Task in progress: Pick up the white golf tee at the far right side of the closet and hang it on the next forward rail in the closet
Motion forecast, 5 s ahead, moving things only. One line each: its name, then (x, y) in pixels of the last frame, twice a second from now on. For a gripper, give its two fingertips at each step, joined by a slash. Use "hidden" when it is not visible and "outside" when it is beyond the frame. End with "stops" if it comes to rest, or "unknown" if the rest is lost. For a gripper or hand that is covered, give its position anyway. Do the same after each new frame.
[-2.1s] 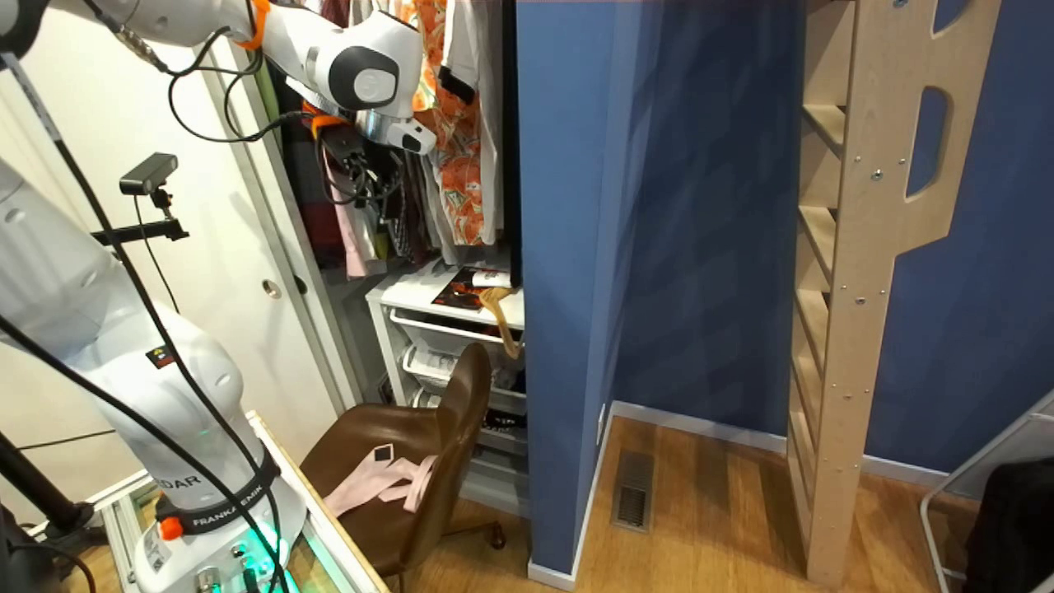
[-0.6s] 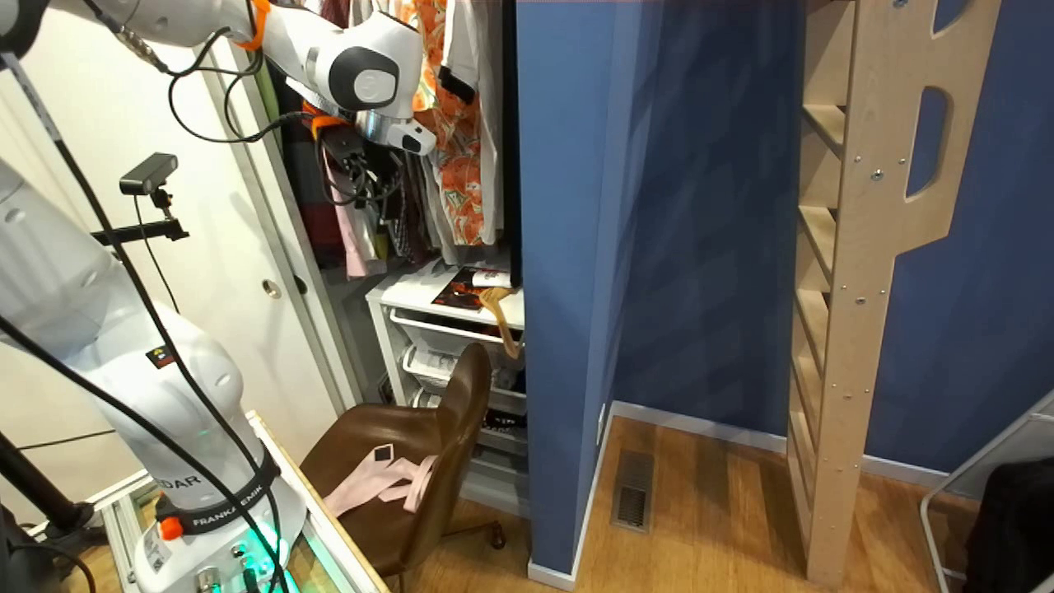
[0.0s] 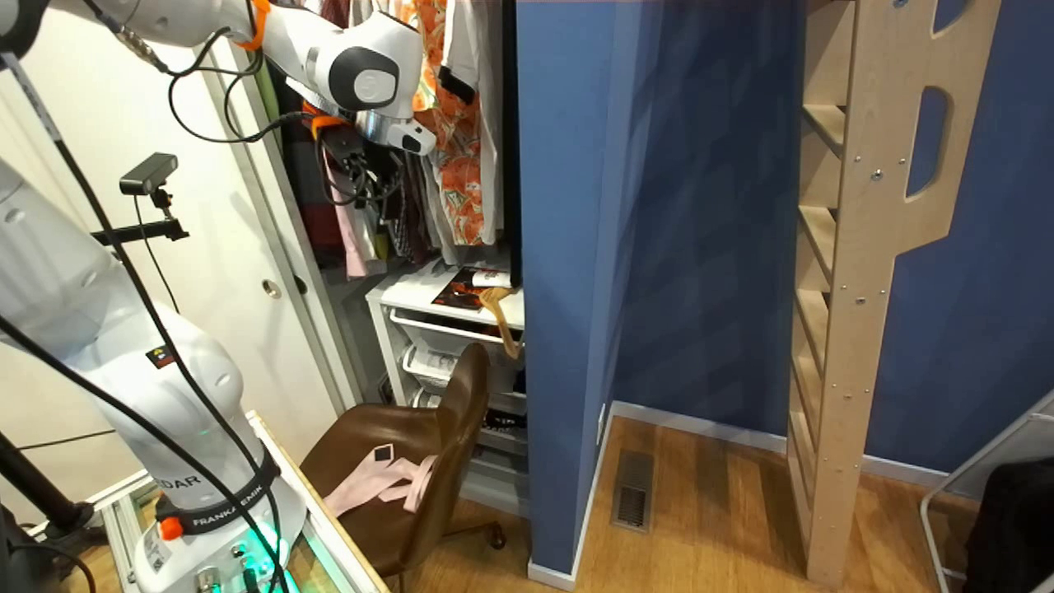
gripper: (381, 233)/(362, 210) (381, 233)/(362, 210) (381, 233)/(362, 210) (384, 235)/(362, 215) (384, 235)/(361, 216) (397, 198)/(368, 186) (386, 120)/(352, 113) (389, 103)/(355, 96) outside outside outside

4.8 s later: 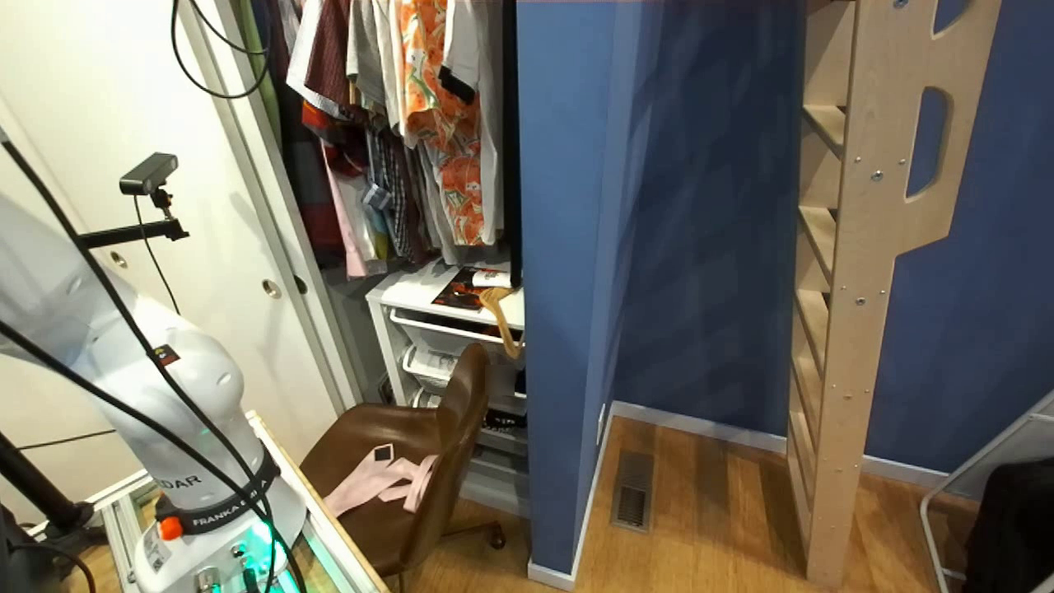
white golf shirt with black cuffs: (478, 102) (478, 102) (478, 102) (475, 102) (474, 102) (474, 102) (477, 101) (475, 95) (471, 89) stops

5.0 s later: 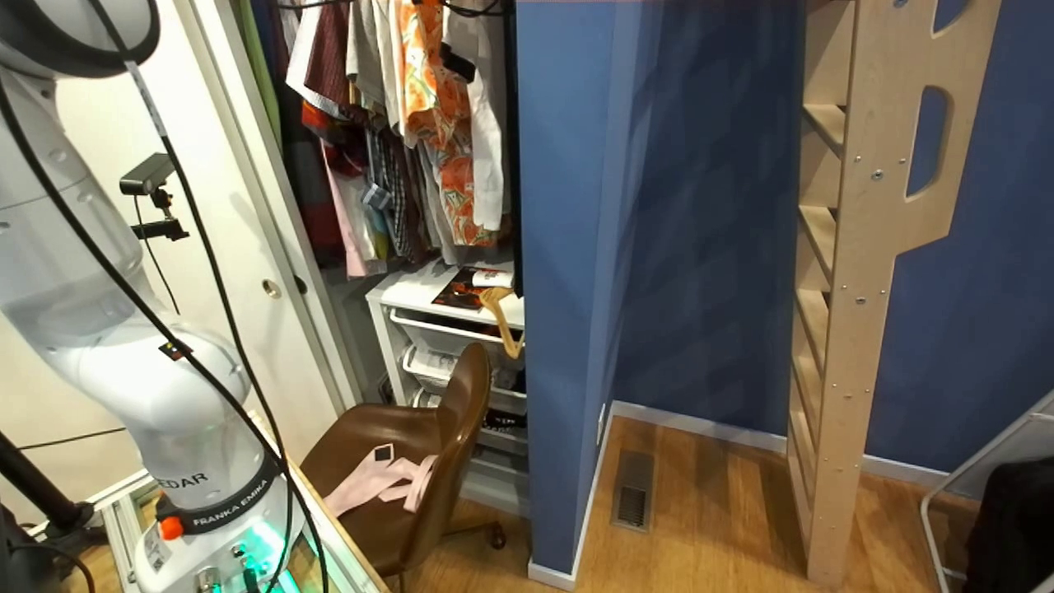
white golf shirt with black cuffs: (478, 86) (467, 104) (455, 106) (458, 109) (459, 113) (454, 118) (446, 124) (446, 131) (459, 135) stops

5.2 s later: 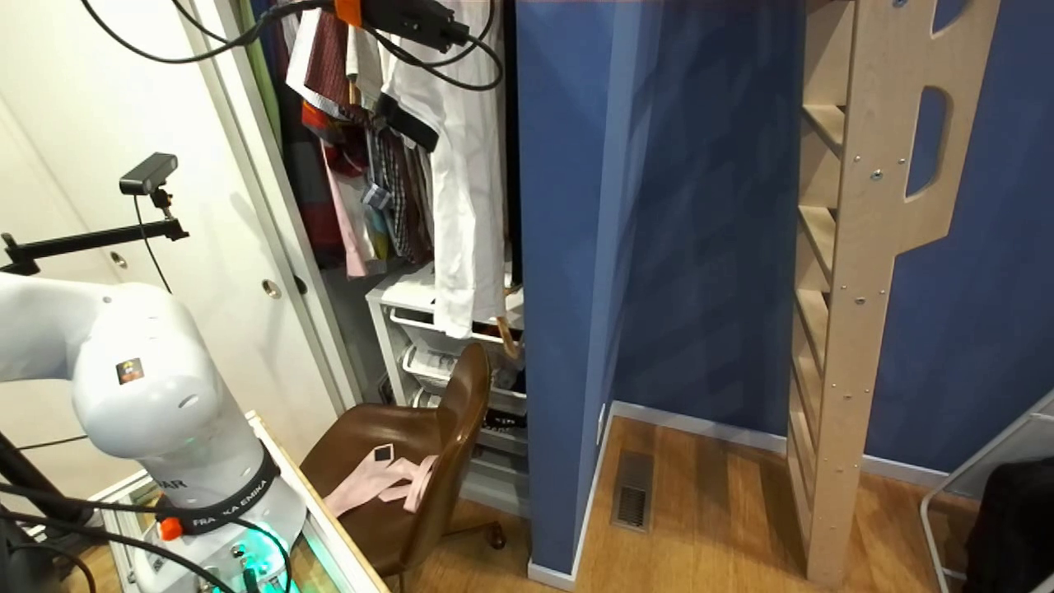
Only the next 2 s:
white golf shirt with black cuffs: (459, 138) (470, 140) (500, 135) (513, 137) (501, 140)

